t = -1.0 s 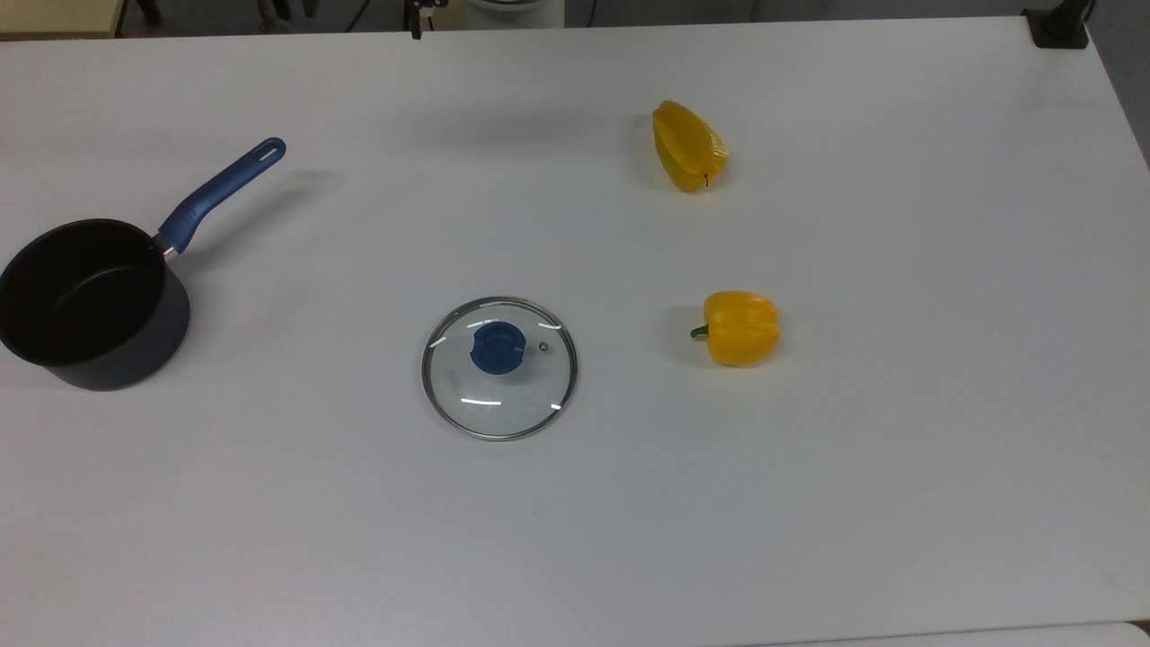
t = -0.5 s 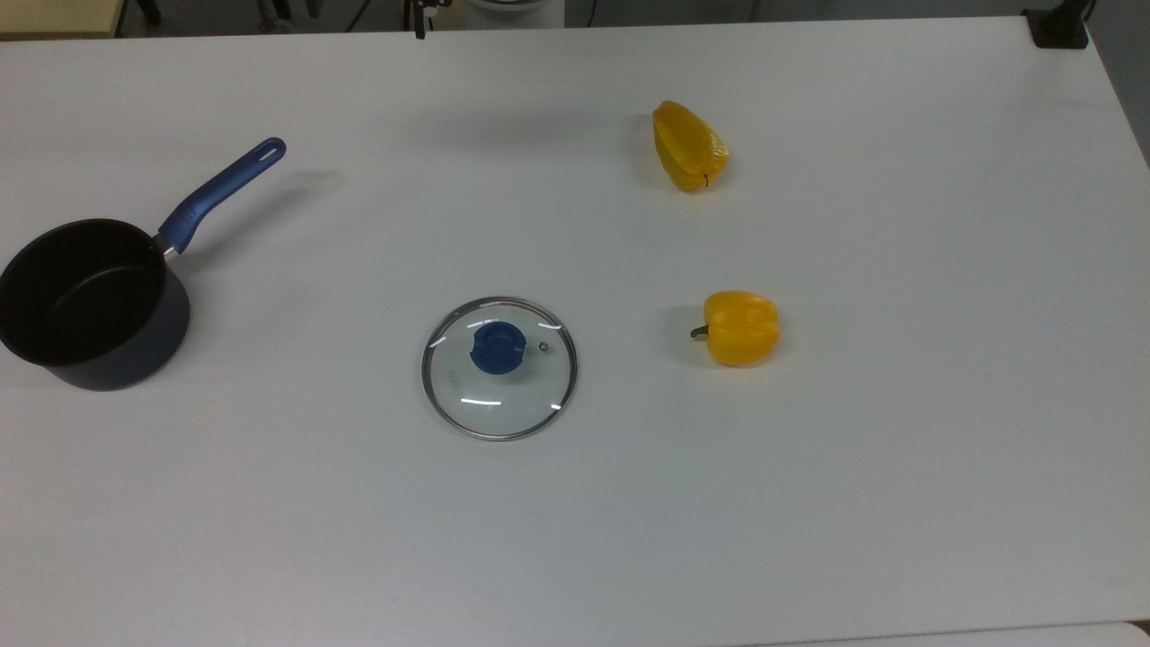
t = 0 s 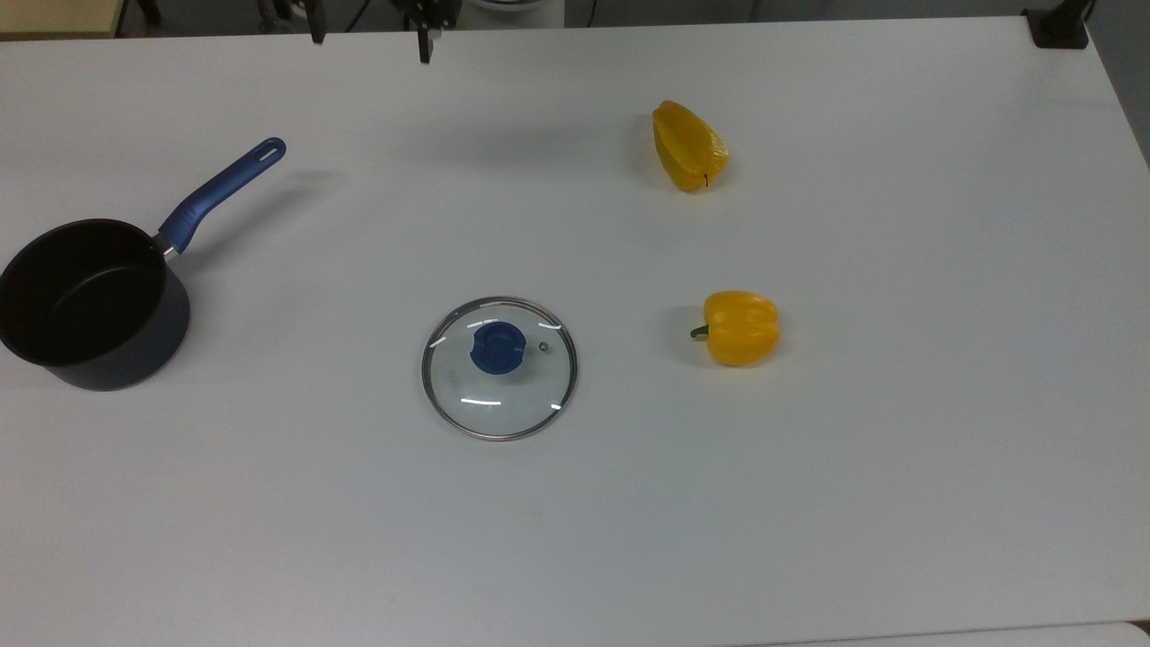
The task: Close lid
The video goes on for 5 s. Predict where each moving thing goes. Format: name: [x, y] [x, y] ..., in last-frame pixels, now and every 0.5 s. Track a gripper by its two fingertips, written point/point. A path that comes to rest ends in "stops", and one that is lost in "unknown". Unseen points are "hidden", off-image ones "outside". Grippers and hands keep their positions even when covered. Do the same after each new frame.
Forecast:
glass lid with blue knob: [500, 367] [500, 367] [500, 367] [500, 367] [499, 367] [497, 367] [496, 367] [490, 354] [421, 326] [224, 286] [59, 258]
gripper: [323, 39]/[419, 57] [353, 173]/[446, 185] [403, 287]/[491, 293] [446, 343]/[528, 345] [452, 353]/[528, 357] [462, 355]/[530, 358] [464, 356]/[527, 359] [467, 345]/[520, 348] [395, 297]/[452, 305] [200, 256]/[256, 276] [17, 217]/[61, 246]

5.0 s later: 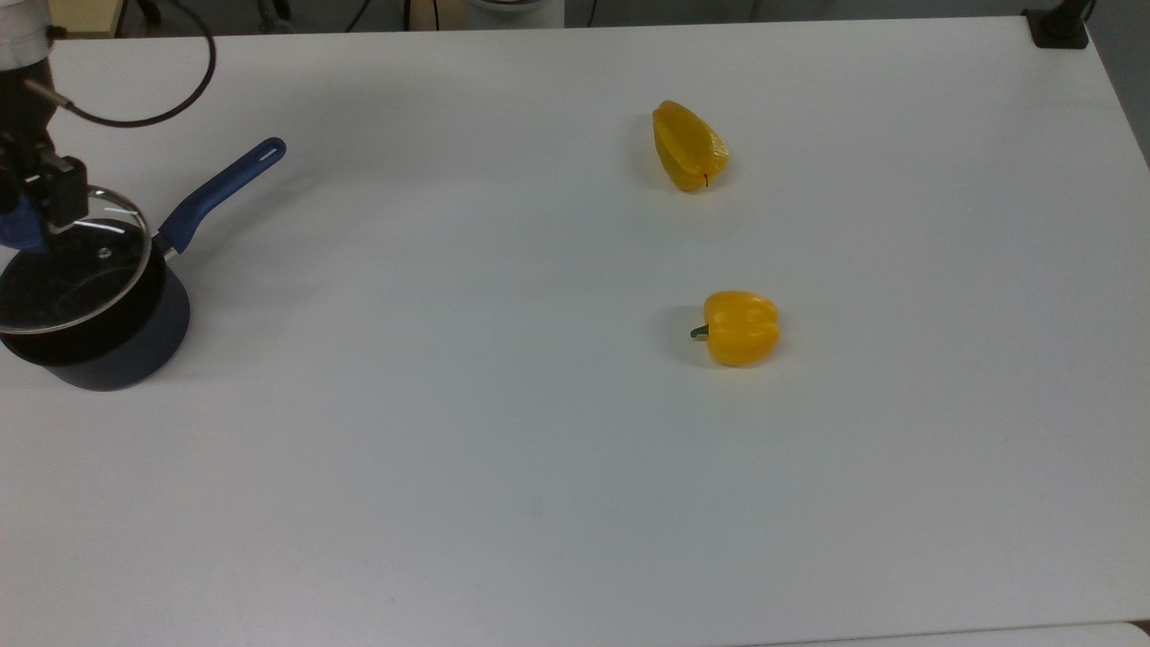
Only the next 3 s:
glass lid with blue knob: [54, 257] [59, 278] [78, 291] stops
gripper: [15, 218]/[58, 246] [18, 241]/[59, 268] [44, 258]/[85, 284] [36, 248]/[97, 287] [24, 225]/[96, 265] [191, 150]/[286, 177] [400, 47]/[501, 60]

